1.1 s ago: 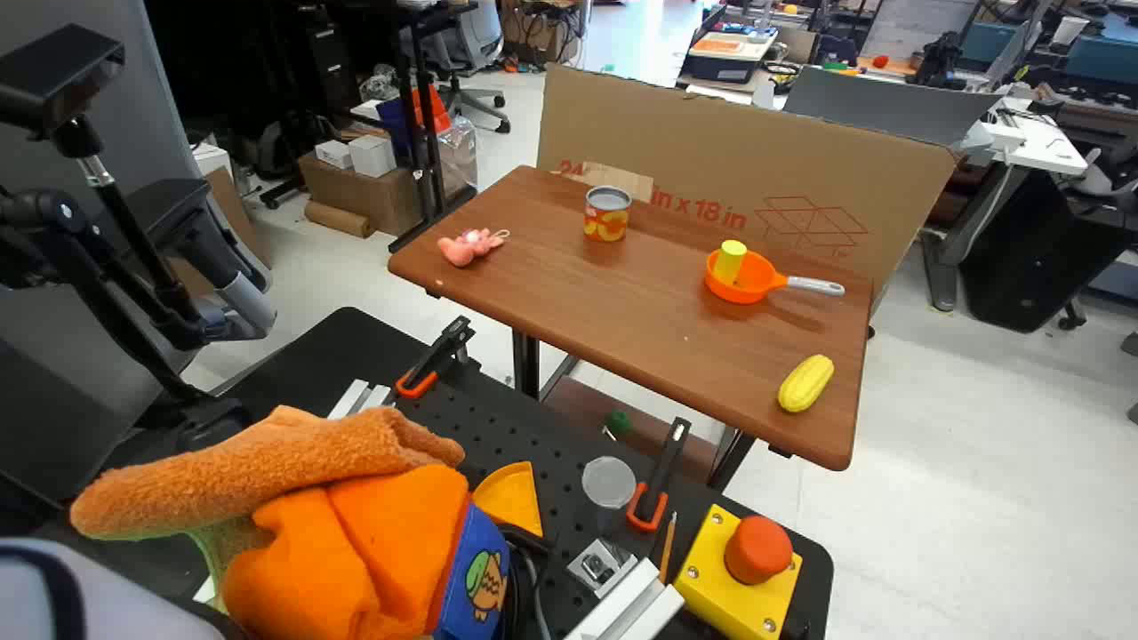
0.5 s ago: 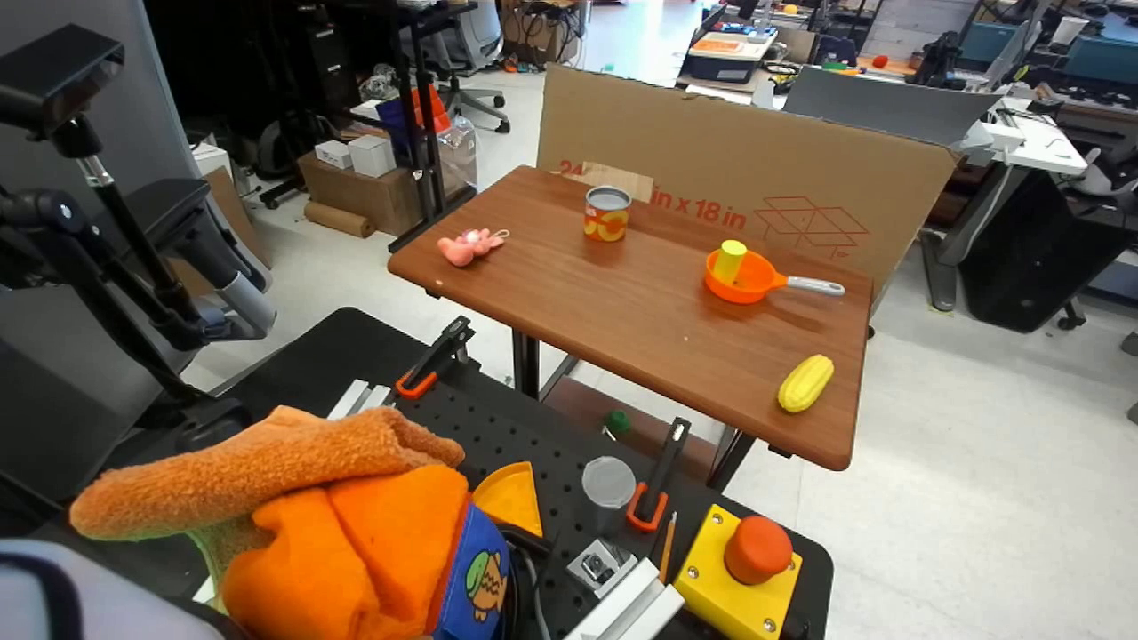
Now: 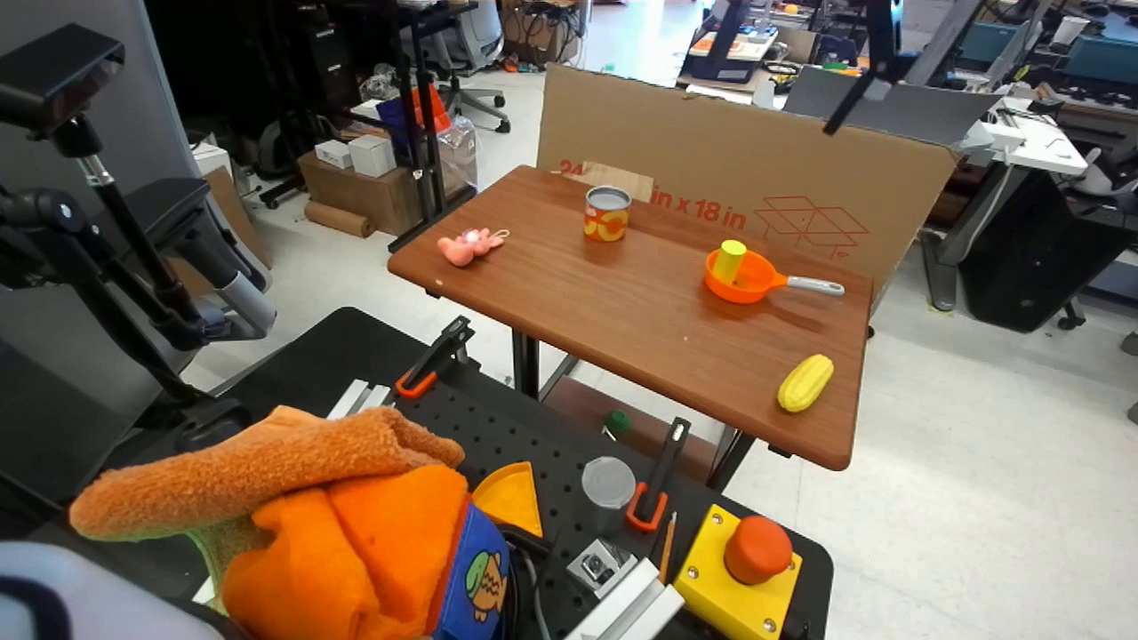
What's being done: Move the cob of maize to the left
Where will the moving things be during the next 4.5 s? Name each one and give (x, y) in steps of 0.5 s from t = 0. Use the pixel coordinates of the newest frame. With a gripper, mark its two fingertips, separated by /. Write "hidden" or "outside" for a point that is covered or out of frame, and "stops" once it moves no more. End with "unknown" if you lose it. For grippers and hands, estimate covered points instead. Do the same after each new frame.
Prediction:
yellow maize cob: (805, 382) (805, 382) (805, 382) (805, 382) (795, 378) (790, 349) (733, 282) (636, 254) (603, 282) (603, 291)
gripper: (828, 131)/(719, 72) (852, 280)/(763, 226) (843, 335)/(764, 287) (837, 366)/(765, 320) (820, 392)/(773, 363) (818, 379)/(786, 359) (762, 281)/(730, 266) (644, 256)/(615, 245) (621, 294)/(593, 284) (628, 294)/(576, 278)

